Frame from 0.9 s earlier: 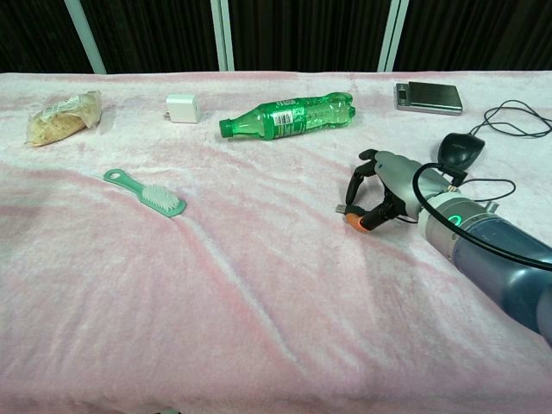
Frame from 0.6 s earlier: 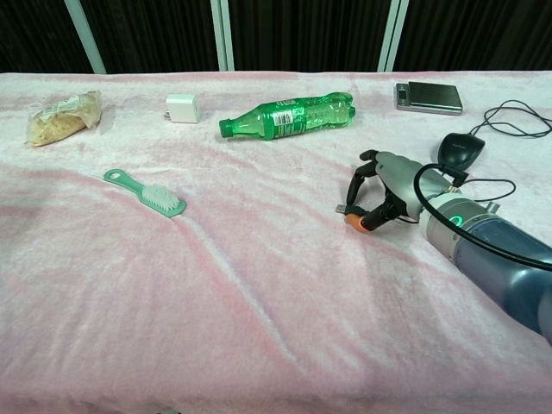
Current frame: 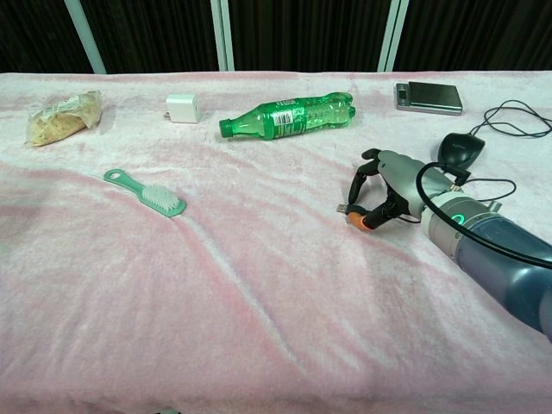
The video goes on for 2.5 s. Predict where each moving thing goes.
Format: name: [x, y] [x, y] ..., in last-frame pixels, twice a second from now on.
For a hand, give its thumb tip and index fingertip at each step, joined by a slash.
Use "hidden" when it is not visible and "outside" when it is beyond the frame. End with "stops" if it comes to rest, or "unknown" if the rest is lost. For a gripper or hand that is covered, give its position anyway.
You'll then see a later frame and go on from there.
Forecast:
black USB plug of mouse cable: [353, 210] [354, 210] [353, 196] [341, 122] [377, 57] [398, 17]
five-fingered robot hand: [351, 215]/[351, 202] [354, 216]/[353, 206] [353, 202]/[350, 192] [343, 129]/[338, 118] [385, 68]/[377, 53] [411, 32]/[401, 14]

